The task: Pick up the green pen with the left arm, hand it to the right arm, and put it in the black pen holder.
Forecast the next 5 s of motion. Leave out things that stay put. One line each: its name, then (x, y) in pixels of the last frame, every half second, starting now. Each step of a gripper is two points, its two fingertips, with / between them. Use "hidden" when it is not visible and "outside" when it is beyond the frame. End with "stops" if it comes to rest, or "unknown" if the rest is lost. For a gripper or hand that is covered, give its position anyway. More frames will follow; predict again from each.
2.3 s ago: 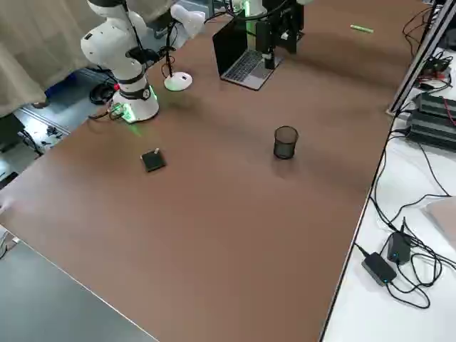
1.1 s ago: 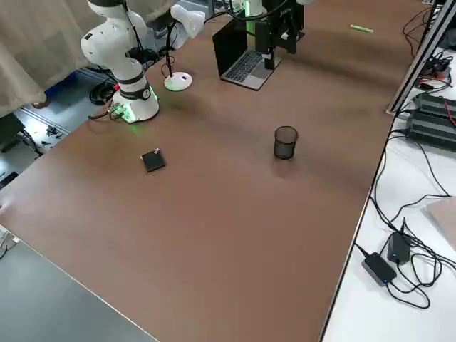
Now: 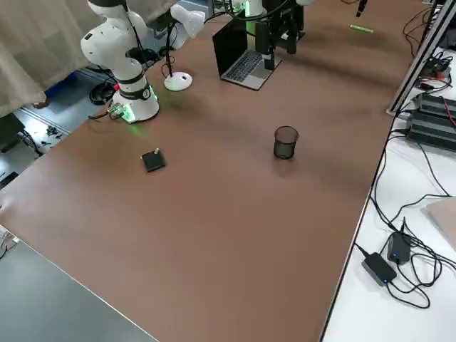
green pen: (362, 28) (362, 28) (364, 27) (366, 25) (367, 24) hidden hidden hidden (343, 1) hidden hidden
robot's left gripper: (361, 16)/(363, 9) (359, 27)/(361, 20) (358, 30)/(360, 24) (358, 30)/(358, 28) (367, 23)/(367, 21) (378, 1)/outside outside outside (336, 8)/(340, 7) (327, 5)/(331, 5) (323, 11)/(327, 11)
robot's right gripper: (270, 68)/(290, 54) (270, 68)/(290, 54) (270, 68)/(290, 54) (270, 68)/(290, 54) (270, 68)/(290, 54) (271, 68)/(291, 54) (271, 68)/(290, 54) (284, 67)/(300, 54) (295, 42)/(313, 33) (316, 29)/(338, 18) (319, 24)/(343, 15)

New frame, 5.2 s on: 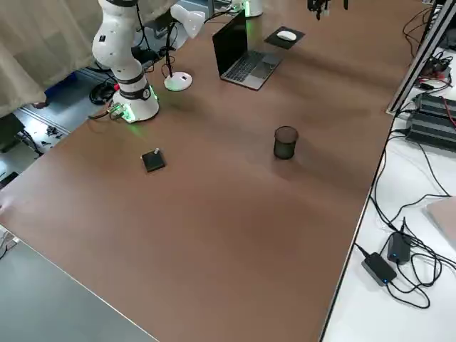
green pen: hidden hidden hidden hidden hidden hidden hidden hidden (330, 49) (324, 75) (314, 98)
robot's left gripper: (322, 14)/(327, 13) (321, 15)/(325, 15) (323, 14)/(328, 13) (327, 17)/(331, 17) (325, 20)/(330, 19) (326, 18)/(331, 18) (326, 18)/(331, 17) (322, 10)/(339, 8) outside outside outside
robot's right gripper: (318, 21)/(342, 13) (317, 21)/(340, 14) (322, 23)/(335, 19) (323, 22)/(335, 19) (325, 20)/(335, 17) (326, 20)/(334, 17) (328, 19)/(333, 18) (334, 27)/(338, 24) (334, 49)/(337, 46) (332, 73)/(333, 69) (327, 105)/(327, 101)

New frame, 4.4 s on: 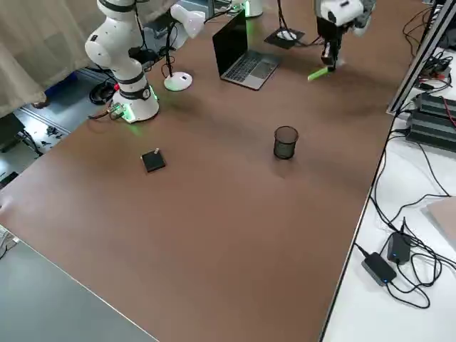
green pen: (326, 71) (316, 93) (307, 116) (300, 127) (295, 132) (290, 136) stops
robot's right gripper: (332, 67)/(333, 63) (328, 100)/(329, 96) (315, 121)/(315, 117) (310, 124)/(310, 121) (303, 128)/(303, 125) (301, 133)/(301, 125) (321, 115)/(319, 96) (294, 70)/(298, 53) (273, 54)/(283, 39) (269, 73)/(282, 56) (268, 77)/(281, 59)

